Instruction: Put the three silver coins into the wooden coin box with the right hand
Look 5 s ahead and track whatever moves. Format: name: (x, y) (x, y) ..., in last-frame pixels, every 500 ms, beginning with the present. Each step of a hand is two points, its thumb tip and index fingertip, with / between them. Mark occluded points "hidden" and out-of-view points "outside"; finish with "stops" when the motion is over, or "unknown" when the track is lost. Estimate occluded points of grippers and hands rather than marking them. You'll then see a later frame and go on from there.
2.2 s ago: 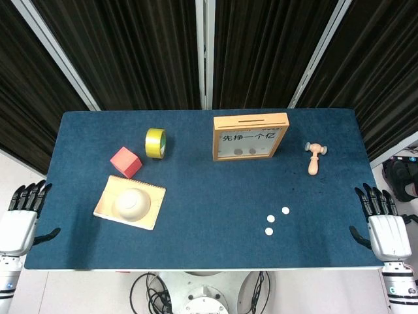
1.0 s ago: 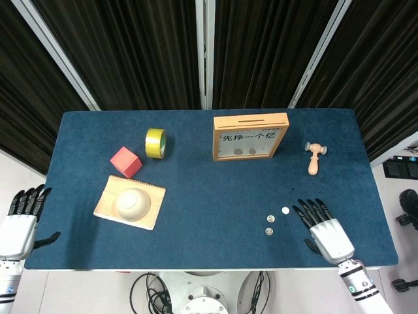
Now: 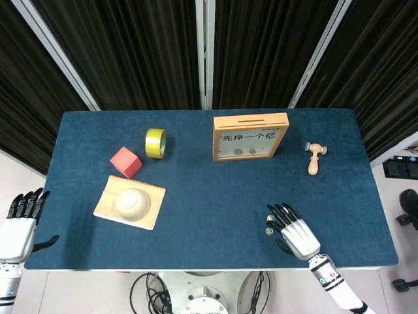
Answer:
silver coin: (269, 232) (269, 232) (269, 232) (269, 232) (269, 232) (268, 231) (268, 230) (267, 228) (271, 219) (278, 178) (275, 121)
left hand: (58, 236)/(50, 192) (56, 235)/(46, 191) stops
right hand: (277, 240)/(267, 223) (276, 239)/(267, 226) (276, 239)/(267, 227) (274, 235)/(266, 227) (272, 234)/(266, 228) (270, 234)/(263, 224) (268, 233)/(264, 226) (267, 230)/(265, 226) (271, 220)/(270, 217) (279, 180)/(279, 176) (277, 123)/(276, 119)

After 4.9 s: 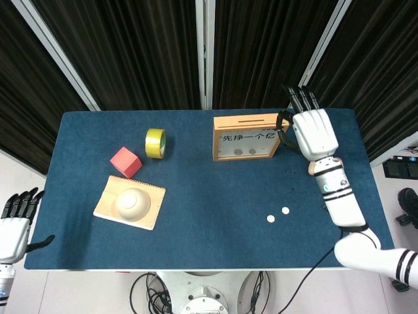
silver coin: (277, 130) (271, 113) (266, 116) (263, 119) (261, 120) (260, 121) (260, 121) (244, 148) (245, 151) stops
right hand: (278, 132)/(278, 128) (271, 114)/(271, 110) (266, 118)/(265, 114) (264, 120)/(263, 117) (262, 122)/(261, 118) (261, 122)/(260, 119) (261, 122)/(260, 119) (261, 120)/(261, 91) (271, 137)/(260, 103) (294, 197)/(275, 169) (291, 228)/(272, 197)

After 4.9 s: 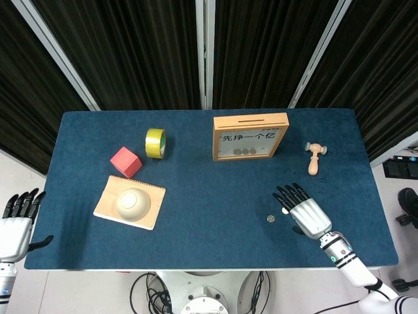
right hand: (293, 228)/(273, 194) (282, 228)/(270, 205) (277, 227)/(269, 211) (277, 226)/(270, 213) (275, 223)/(270, 214) (274, 222)/(270, 215) (273, 220)/(269, 215) (272, 221)/(265, 210) (271, 221)/(266, 212) (268, 218)/(266, 214) (270, 217)/(268, 213)

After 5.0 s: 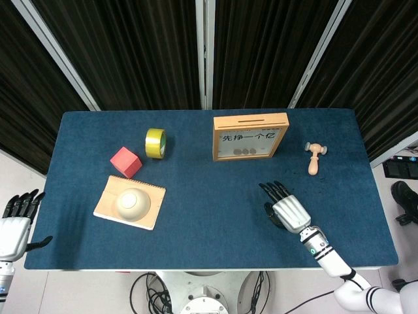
silver coin: (269, 216) (268, 193) (260, 136) (255, 113) (257, 117) (257, 119) (257, 120) (256, 128) (253, 151) stops
right hand: (270, 217)/(268, 213) (269, 195)/(267, 191) (261, 137)/(260, 134) (256, 114)/(255, 111) (257, 119)/(256, 115) (258, 121)/(257, 117) (258, 122)/(257, 118) (258, 122)/(255, 110) (262, 131)/(256, 94) (291, 171)/(278, 139) (303, 207)/(292, 180)

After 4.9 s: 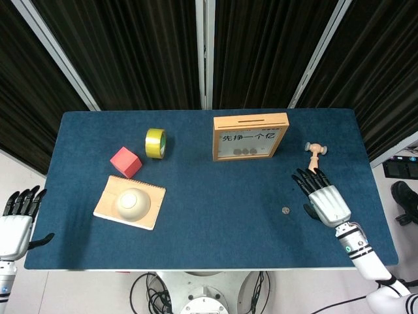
right hand: (304, 205)/(292, 176) (298, 213)/(290, 198) (298, 220)/(289, 201) (294, 220)/(285, 204) (292, 220)/(284, 205) (292, 220)/(284, 205) (291, 219)/(284, 205) (289, 216)/(284, 207) stops

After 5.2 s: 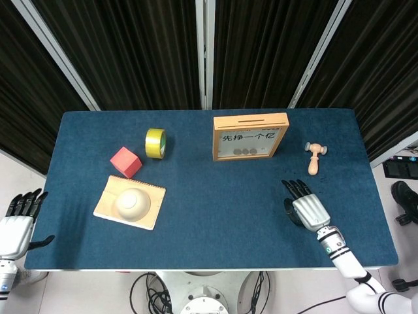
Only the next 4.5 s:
silver coin: (287, 212) (288, 209) (283, 183) (265, 128) (255, 114) (256, 118) (257, 119) (257, 119) (255, 126) (249, 150)
left hand: (54, 236)/(48, 192) (55, 235)/(48, 192) (56, 235)/(48, 191) (62, 235)/(57, 192) (59, 236)/(54, 192) stops
right hand: (289, 214)/(287, 210) (288, 211)/(287, 207) (285, 184)/(283, 181) (267, 130)/(266, 126) (256, 116)/(255, 113) (257, 120)/(255, 116) (258, 121)/(257, 117) (258, 121)/(256, 117) (259, 121)/(255, 112) (268, 123)/(260, 91)

